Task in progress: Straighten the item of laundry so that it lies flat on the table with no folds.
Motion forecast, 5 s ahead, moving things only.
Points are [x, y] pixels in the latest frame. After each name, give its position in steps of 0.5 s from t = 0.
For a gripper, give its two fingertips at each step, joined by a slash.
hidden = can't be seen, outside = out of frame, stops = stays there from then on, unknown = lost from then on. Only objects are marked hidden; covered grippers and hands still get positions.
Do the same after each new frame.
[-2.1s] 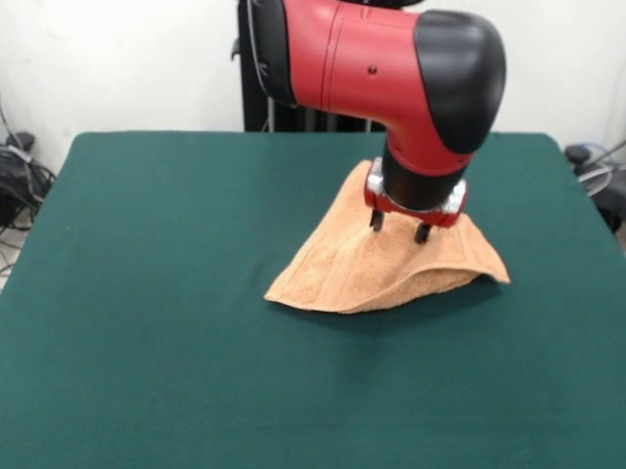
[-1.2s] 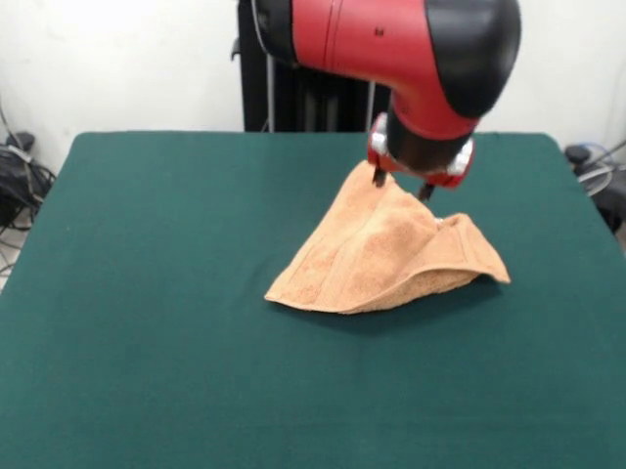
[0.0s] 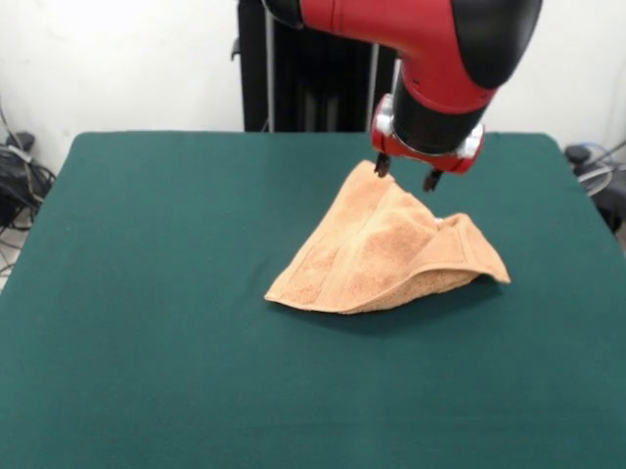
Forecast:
gripper: [422, 185]/[387, 176] [431, 193]/[397, 185] [432, 208]/[398, 199] [430, 214]/[396, 205] [429, 215]/[395, 207] [427, 236]/[393, 227] [417, 289]/[384, 281] [414, 289]/[381, 280] [419, 278]/[386, 268] [419, 278]/[386, 268] [417, 260]/[383, 249]

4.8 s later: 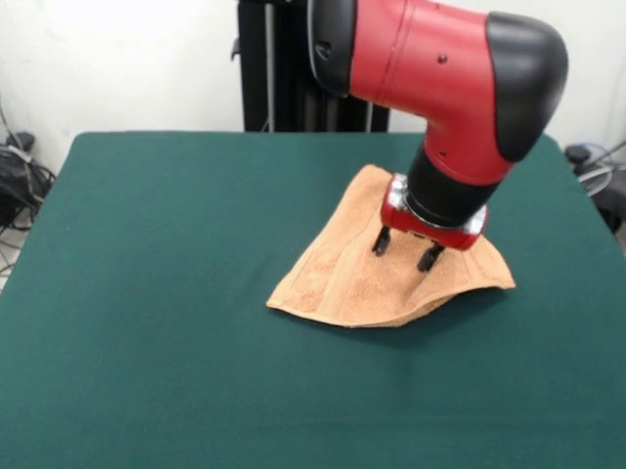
orange towel: [384, 258] [384, 258] [384, 258] [384, 258] [385, 259] [385, 260] [386, 261] [391, 263] [405, 268] stops
gripper: [418, 269]/[385, 259] [408, 252]/[375, 240] [406, 246]/[373, 234] [427, 235]/[394, 223] [438, 243]/[405, 232] [442, 253]/[409, 242] [442, 253]/[409, 243] [445, 260]/[411, 250] [464, 275]/[429, 265] [465, 280]/[430, 270] [465, 281]/[429, 270]

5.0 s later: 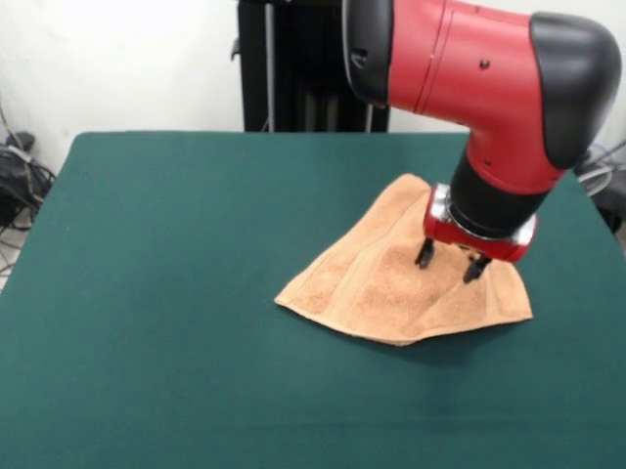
gripper: [464, 280]/[429, 270] [443, 263]/[409, 251] [428, 254]/[394, 242] [426, 255]/[392, 244] [427, 260]/[393, 248] [438, 292]/[404, 281] [439, 300]/[405, 289] [439, 298]/[405, 287] [423, 270]/[390, 259] [413, 248]/[381, 236] [407, 238]/[375, 226]

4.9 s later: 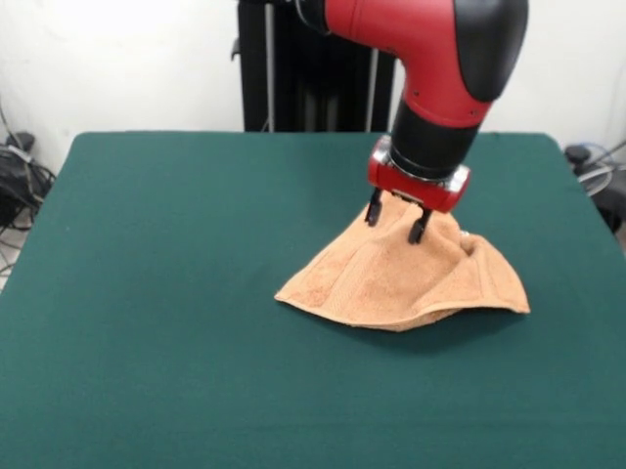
gripper: [409, 240]/[377, 227] [403, 235]/[372, 223] [404, 243]/[373, 231] [411, 251]/[379, 239] [410, 251]/[378, 239] [403, 255]/[371, 243] [390, 271]/[359, 259] [390, 270]/[359, 259] [384, 269]/[382, 268] stops

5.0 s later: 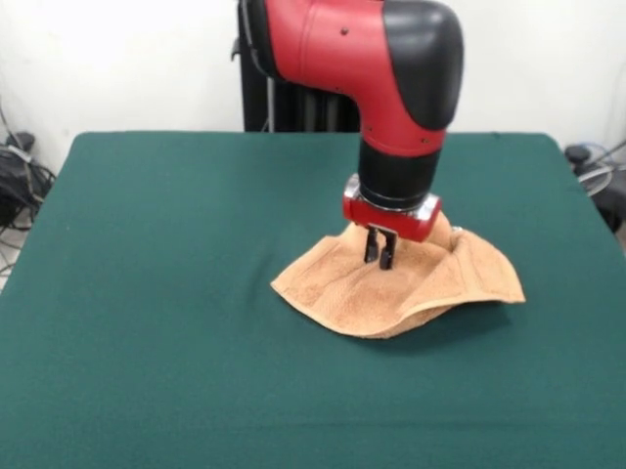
orange towel: [398, 269] [358, 249] [329, 232] [332, 230] [333, 230] [348, 224] [363, 219] stops
gripper: [379, 268]/[379, 268] [346, 248]/[345, 248] [316, 229]/[316, 229] [329, 230]/[302, 223] [332, 229]/[303, 222] [352, 219]/[321, 213] [399, 166]/[367, 161] [415, 144]/[382, 140] [422, 171]/[390, 167] [439, 176]/[409, 171] [447, 176]/[416, 170]

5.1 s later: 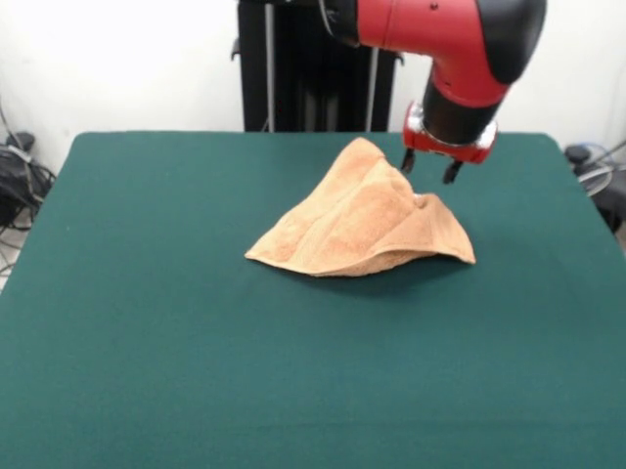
orange towel: [363, 220] [363, 220] [363, 220] [363, 220] [362, 221] [362, 222] [362, 221] [362, 220] [362, 220] [372, 215] [392, 216]
gripper: [446, 177]/[416, 171] [455, 186]/[424, 179] [468, 185]/[436, 176] [468, 185]/[436, 175] [465, 203]/[434, 194] [452, 237]/[422, 227] [441, 234]/[432, 231] [437, 233]/[436, 232] [437, 234]/[436, 233] [444, 219]/[442, 218] [461, 178]/[460, 177]

